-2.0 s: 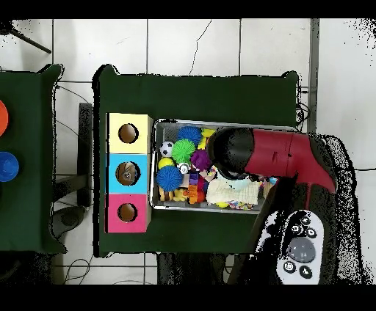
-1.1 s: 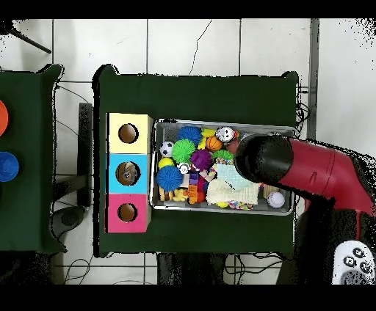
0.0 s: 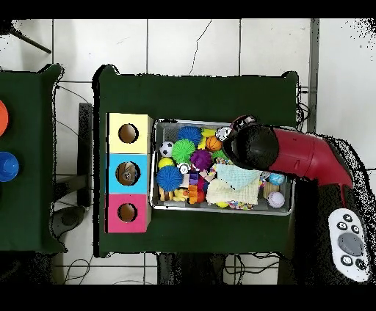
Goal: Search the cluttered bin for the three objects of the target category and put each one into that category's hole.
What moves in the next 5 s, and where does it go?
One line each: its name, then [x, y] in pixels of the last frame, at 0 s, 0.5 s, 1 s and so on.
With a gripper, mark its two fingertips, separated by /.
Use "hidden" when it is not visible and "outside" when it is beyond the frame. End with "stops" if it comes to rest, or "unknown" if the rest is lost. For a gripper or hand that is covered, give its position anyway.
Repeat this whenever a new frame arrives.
gripper: [249, 124]/[257, 134] [245, 121]/[255, 129] [242, 120]/[253, 125] [243, 120]/[255, 125] [250, 113]/[262, 117] [258, 108]/[269, 113] [249, 113]/[260, 118] [237, 118]/[247, 122] [244, 113]/[255, 118] [242, 115]/[253, 120] [234, 128]/[245, 132]

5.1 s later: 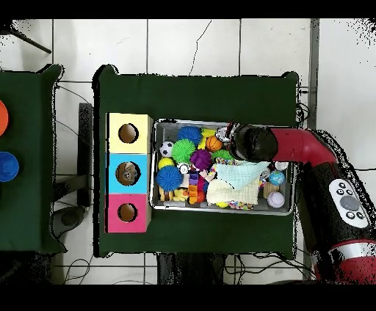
black and white drink can: [225, 135] [226, 135] [234, 136] [241, 136] [243, 136] [244, 137] [247, 137] [250, 139] [250, 139] [247, 138] [238, 136]
gripper: [234, 129]/[245, 133] [237, 135]/[248, 138] [246, 136]/[256, 140] [251, 136]/[261, 140] [253, 136]/[263, 140] [254, 134]/[264, 139] [257, 134]/[267, 138] [262, 137]/[272, 141] [264, 134]/[274, 138] [262, 136]/[271, 141] [260, 144]/[260, 144]

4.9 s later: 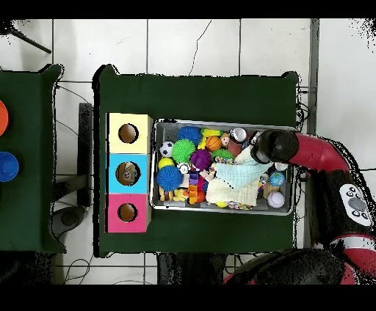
black and white drink can: [238, 136] [238, 136] [242, 137] hidden [244, 137] [244, 137] [244, 137] [244, 137] [246, 138] [248, 139] [250, 140]
gripper: [260, 143]/[260, 143] [260, 144]/[260, 144] [266, 139]/[266, 139] [268, 119]/[268, 119] [279, 122]/[279, 122] [276, 133]/[286, 138] [266, 135]/[275, 141] [262, 137]/[272, 143] [257, 137]/[266, 143] stops

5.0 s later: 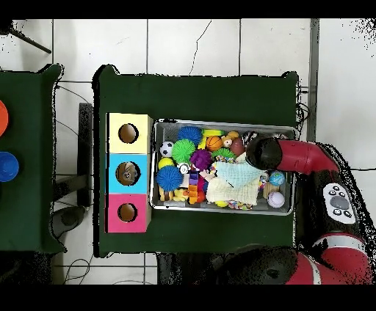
gripper: [258, 138]/[268, 143] [260, 132]/[270, 136] [260, 135]/[270, 140] [259, 149]/[267, 156] [259, 146]/[264, 149] [257, 144]/[262, 148] [265, 136]/[265, 137] [269, 118]/[269, 118] [279, 120]/[279, 120] [274, 126]/[274, 126] [260, 129]/[265, 133]

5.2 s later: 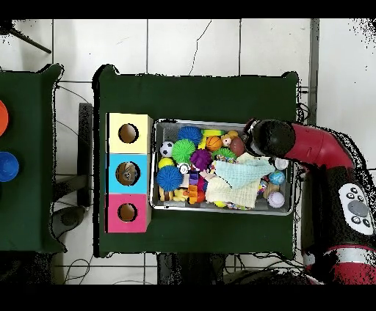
gripper: [255, 128]/[265, 134] [250, 121]/[260, 127] [252, 123]/[263, 128] [259, 127]/[270, 132] [255, 131]/[266, 135] [253, 135]/[264, 139] [257, 134]/[267, 139] [262, 130]/[273, 136] [261, 132]/[272, 137] [257, 137]/[266, 142] [257, 138]/[267, 143]

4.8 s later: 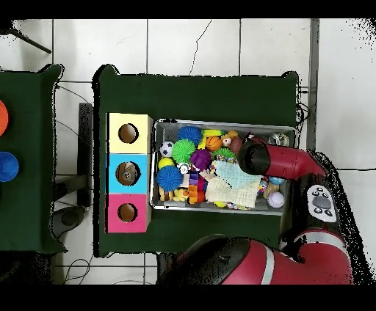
gripper: [257, 137]/[266, 142] [257, 138]/[267, 143] [258, 137]/[268, 143] [266, 130]/[276, 136] [269, 137]/[279, 142] [264, 145]/[274, 150] [266, 150]/[276, 156] [268, 152]/[278, 158] [268, 143]/[277, 150] [268, 126]/[276, 134] [258, 119]/[266, 126]

